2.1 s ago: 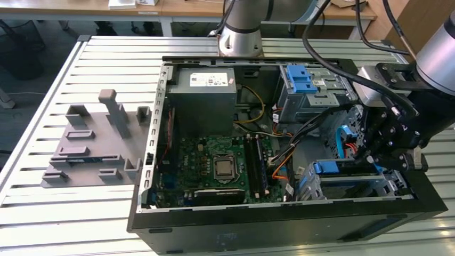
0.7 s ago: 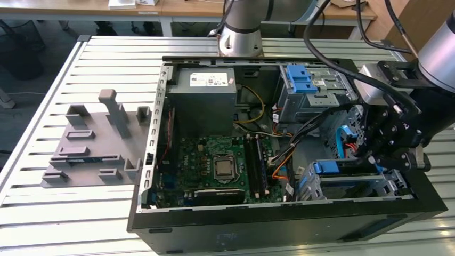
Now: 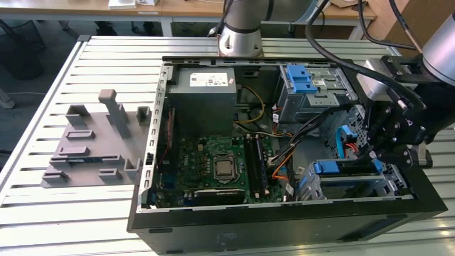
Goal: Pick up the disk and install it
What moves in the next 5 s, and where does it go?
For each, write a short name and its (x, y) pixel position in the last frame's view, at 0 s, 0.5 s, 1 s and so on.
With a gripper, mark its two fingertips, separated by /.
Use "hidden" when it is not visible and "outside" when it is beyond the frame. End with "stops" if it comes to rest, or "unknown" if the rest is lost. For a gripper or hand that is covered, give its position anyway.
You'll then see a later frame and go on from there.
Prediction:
gripper: (364, 155)/(366, 160) (365, 157)/(365, 157) (365, 157)/(365, 157) (365, 157)/(365, 157) (365, 157)/(365, 157) (366, 156)/(366, 156) (366, 155)/(366, 155) (361, 155)/(361, 156) (357, 156)/(357, 156) stops

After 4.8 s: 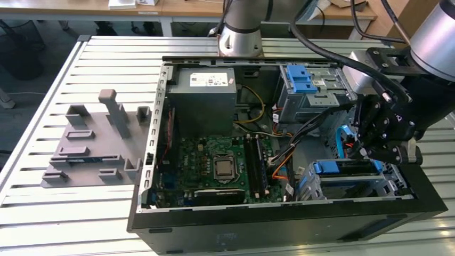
gripper: (356, 154)/(356, 154) (356, 153)/(356, 154) (356, 153)/(356, 154) (354, 153)/(355, 154) (353, 153)/(353, 154) (354, 151)/(355, 152) (357, 148)/(357, 149) (359, 146)/(359, 146) stops

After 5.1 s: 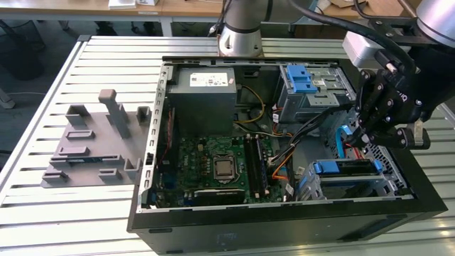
gripper: (356, 142)/(356, 143) (356, 140)/(356, 140) (356, 137)/(356, 138) (355, 134)/(355, 135) (354, 135)/(354, 136) (353, 135)/(353, 135) (351, 131)/(354, 139) (350, 132)/(353, 139) (349, 133)/(352, 140) stops

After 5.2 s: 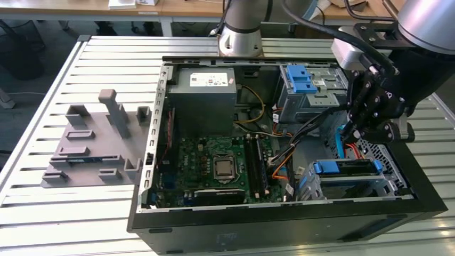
gripper: (348, 136)/(349, 139) (349, 137)/(350, 140) (348, 140)/(349, 143) (348, 143)/(349, 146) (348, 148)/(349, 151) (348, 149)/(349, 152) (347, 151)/(349, 154) (348, 155)/(349, 158) stops

